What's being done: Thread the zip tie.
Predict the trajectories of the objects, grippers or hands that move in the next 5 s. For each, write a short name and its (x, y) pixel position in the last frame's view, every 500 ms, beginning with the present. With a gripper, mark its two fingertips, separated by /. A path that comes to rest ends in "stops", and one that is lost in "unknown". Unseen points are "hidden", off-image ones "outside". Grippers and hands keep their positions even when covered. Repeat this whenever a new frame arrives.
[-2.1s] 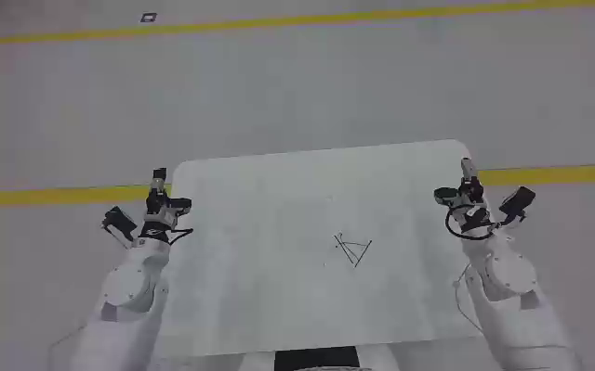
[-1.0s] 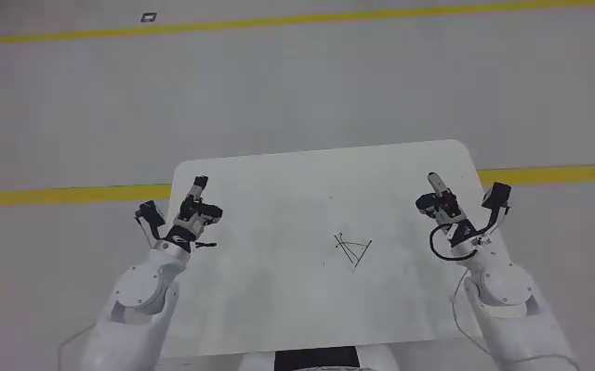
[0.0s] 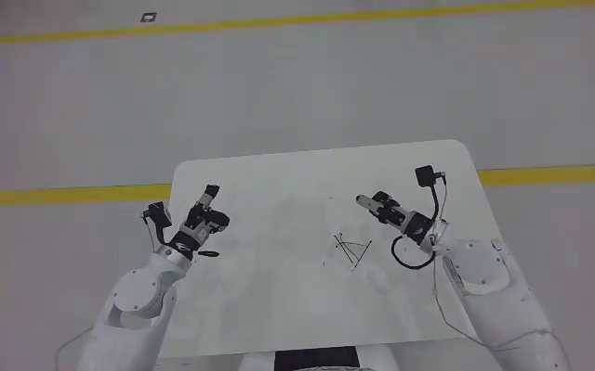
robot's left gripper: (222, 215)/(213, 186) (222, 215)/(213, 186) (222, 215)/(213, 186) (222, 215)/(213, 186) (233, 220)/(227, 193) (253, 237)/(251, 215) (252, 237)/(251, 215) (263, 248)/(266, 229) stops
robot's right gripper: (357, 198)/(373, 201) (338, 226)/(360, 213) (333, 238)/(357, 221) (324, 262)/(352, 235) (324, 262)/(352, 235) (324, 262)/(353, 234) (326, 271)/(357, 239) (326, 271)/(357, 239) (323, 270)/(355, 240) (323, 269)/(357, 238) (321, 265)/(356, 236)

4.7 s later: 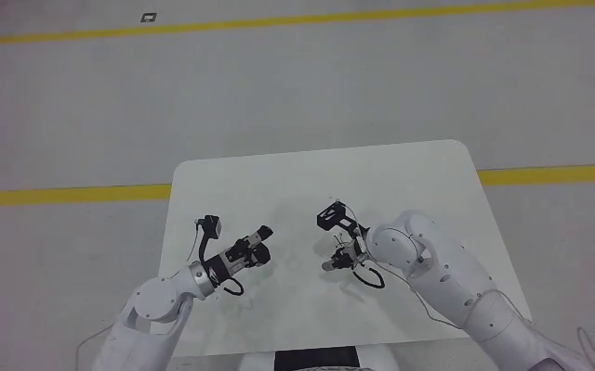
black zip tie: (344, 249) (344, 249) (344, 249) (344, 249) (344, 249) (344, 249) (344, 249) (344, 249) (343, 245) (340, 240) (334, 233)
robot's left gripper: (265, 249)/(268, 229) (265, 249)/(268, 229) (265, 249)/(268, 229) (265, 249)/(268, 229) (265, 249)/(268, 229) (265, 249)/(267, 229) (265, 249)/(267, 229) (265, 249)/(268, 229) (265, 249)/(267, 229) (265, 249)/(267, 229) (270, 251)/(280, 242)
robot's right gripper: (322, 269)/(356, 239) (320, 265)/(356, 236) (322, 264)/(357, 236) (333, 253)/(347, 242) (335, 250)/(346, 242) (339, 250)/(346, 245) (336, 250)/(344, 245) (337, 248)/(342, 245) (342, 242)/(342, 241) (337, 234)/(337, 234) (332, 229)/(332, 229)

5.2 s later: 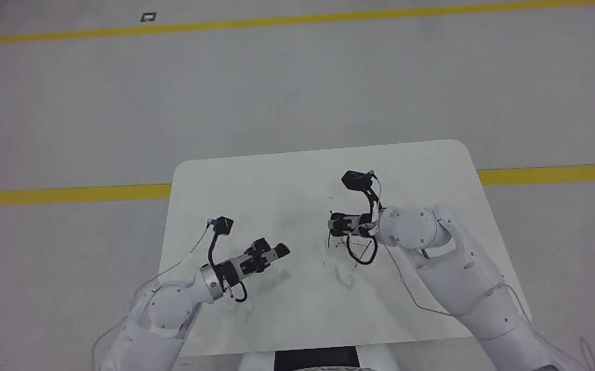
black zip tie: (330, 229) (322, 229) (318, 227) (315, 225) (314, 222) (314, 220) (314, 217) (312, 219) stops
robot's left gripper: (268, 247)/(286, 249) (273, 246)/(293, 251) (283, 239)/(308, 248) (287, 237)/(314, 249) (286, 231)/(319, 252) (285, 227)/(319, 253) (283, 223)/(318, 255) (287, 224)/(322, 255) (290, 222)/(325, 254) stops
robot's right gripper: (328, 225)/(329, 225) (321, 223)/(321, 223) (316, 221)/(316, 221) (314, 221)/(314, 221) (314, 217)/(314, 218) (315, 215)/(315, 216) (316, 213)/(316, 213) (313, 213)/(313, 214) stops

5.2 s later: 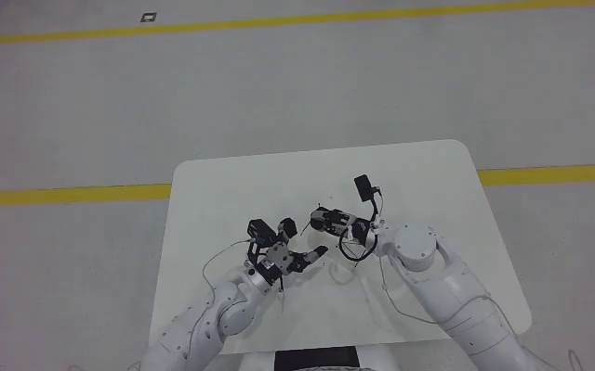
black zip tie: (310, 219) (311, 219) (311, 219) (311, 219) (311, 219) (311, 219) (311, 219) (310, 219) (309, 219) (308, 219) (298, 223)
robot's left gripper: (291, 220)/(326, 250) (292, 219)/(328, 251) (300, 223)/(323, 243) (301, 223)/(319, 238) (303, 225)/(314, 233) (303, 223)/(313, 230) (305, 223)/(312, 228) (310, 225)/(311, 226) (310, 226)/(310, 226) (304, 228)/(304, 228) (297, 227)/(297, 227)
robot's right gripper: (311, 214)/(311, 215) (312, 214)/(312, 215) (312, 214)/(312, 215) (312, 214)/(312, 215) (312, 214)/(312, 215) (312, 214)/(312, 215) (312, 214)/(312, 215) (312, 214)/(312, 215) (310, 212)/(314, 217) (309, 203)/(325, 227) (312, 204)/(327, 229)

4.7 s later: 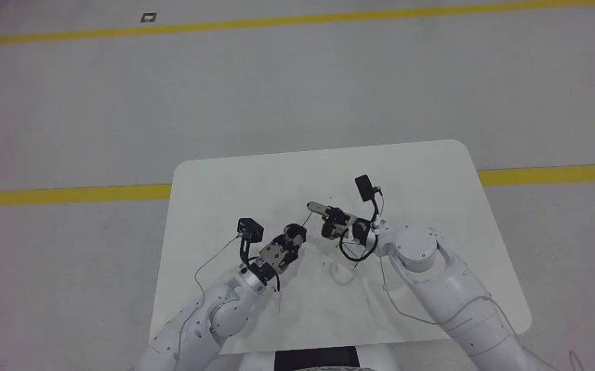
black zip tie: (307, 220) (293, 225) (292, 234) (292, 243) (293, 252) (292, 259) stops
robot's left gripper: (304, 228)/(304, 228) (294, 230)/(294, 230) (293, 243)/(293, 243) (294, 250)/(295, 250) (290, 259)/(290, 259) (290, 267)/(290, 267) stops
robot's right gripper: (309, 203)/(325, 228) (316, 208)/(329, 232) (313, 224)/(322, 245) (321, 223)/(324, 248) (319, 228)/(319, 252) (318, 232)/(317, 254) (316, 236)/(315, 257) (316, 238)/(312, 258) (310, 242)/(308, 255) (307, 246)/(306, 255) (306, 250)/(305, 252)

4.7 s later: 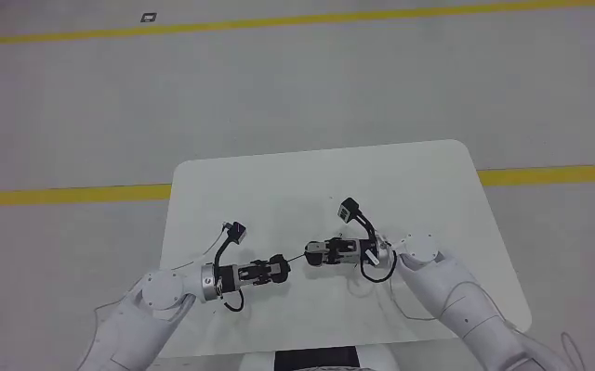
robot's left gripper: (289, 266)/(289, 266) (288, 265)/(288, 265) (287, 264)/(287, 264) (282, 265)/(286, 260) (278, 267)/(282, 257) (282, 266)/(283, 255) (287, 267)/(279, 251) (290, 267)/(283, 252) (292, 265)/(283, 250) (295, 260)/(293, 255) (295, 261)/(294, 257)
robot's right gripper: (306, 247)/(305, 254) (306, 251)/(306, 251) (306, 251)/(306, 252) (306, 248)/(306, 249) (304, 250)/(304, 250) (304, 245)/(304, 246) (303, 244)/(302, 245) (300, 245)/(300, 245) (297, 249)/(297, 250) (296, 254)/(296, 255) (298, 255)/(298, 256)

